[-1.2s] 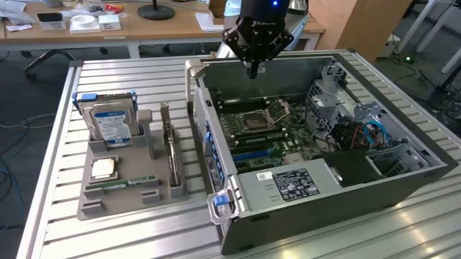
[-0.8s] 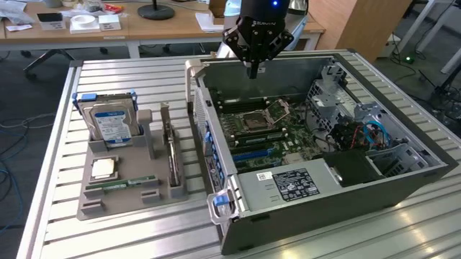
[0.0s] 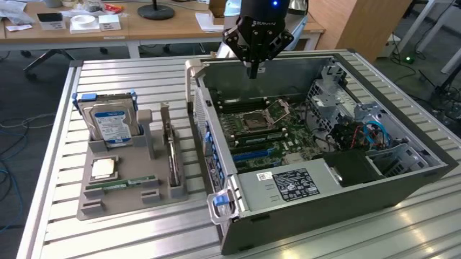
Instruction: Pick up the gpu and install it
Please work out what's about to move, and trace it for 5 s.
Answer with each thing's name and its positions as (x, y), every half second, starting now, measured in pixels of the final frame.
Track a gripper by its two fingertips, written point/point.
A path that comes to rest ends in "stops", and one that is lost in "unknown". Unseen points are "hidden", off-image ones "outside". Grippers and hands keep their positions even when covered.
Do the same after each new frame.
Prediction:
gripper: (251, 77)/(250, 77) (249, 77)/(249, 77) (246, 78)/(246, 78) (244, 78)/(244, 78) (241, 78)/(241, 78) (238, 78)/(238, 78) (235, 79)/(234, 79) (231, 79)/(231, 79) (228, 79)/(227, 79) (224, 80)/(223, 80) (219, 80)/(218, 80)

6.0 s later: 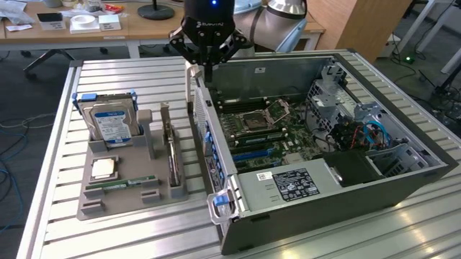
gripper: (208, 81)/(208, 81) (200, 82)/(200, 82) (192, 83)/(192, 83) (184, 84)/(183, 84) (177, 85)/(177, 85) (175, 85)/(175, 85) (172, 85)/(172, 85) (171, 86)/(170, 86) (171, 86)/(170, 86) (171, 89)/(171, 89) (171, 93)/(171, 93)

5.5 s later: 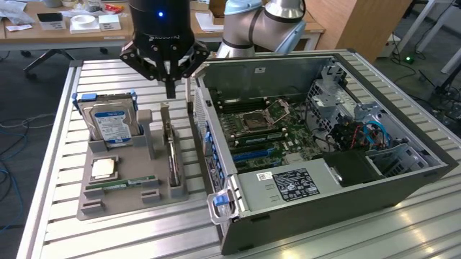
gripper: (172, 97)/(171, 97) (172, 100)/(172, 100) (171, 102)/(170, 102) (168, 102)/(167, 102) (168, 102)/(167, 102) (168, 102)/(167, 102) (168, 102)/(167, 102) (173, 102)/(162, 103) (177, 101)/(158, 103) (177, 102)/(158, 104) (177, 106)/(159, 107)

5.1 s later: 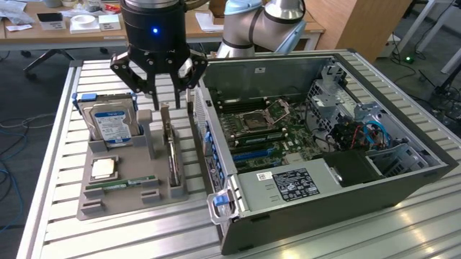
gripper: (177, 107)/(159, 108) (178, 110)/(159, 112) (178, 114)/(160, 115) (178, 117)/(160, 119) (179, 121)/(161, 122) (179, 124)/(161, 126) (179, 127)/(162, 129) (179, 130)/(162, 132) (179, 133)/(163, 134) stops

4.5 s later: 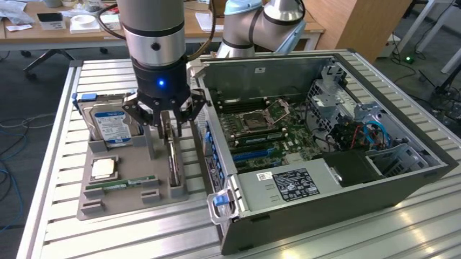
gripper: (180, 134)/(163, 136) (180, 136)/(163, 137) (180, 139)/(164, 140) (180, 141)/(164, 143) (180, 143)/(164, 145) (180, 145)/(165, 147) (180, 146)/(165, 148) (181, 148)/(165, 150) (181, 149)/(165, 151) (181, 151)/(165, 153) (181, 154)/(165, 156)

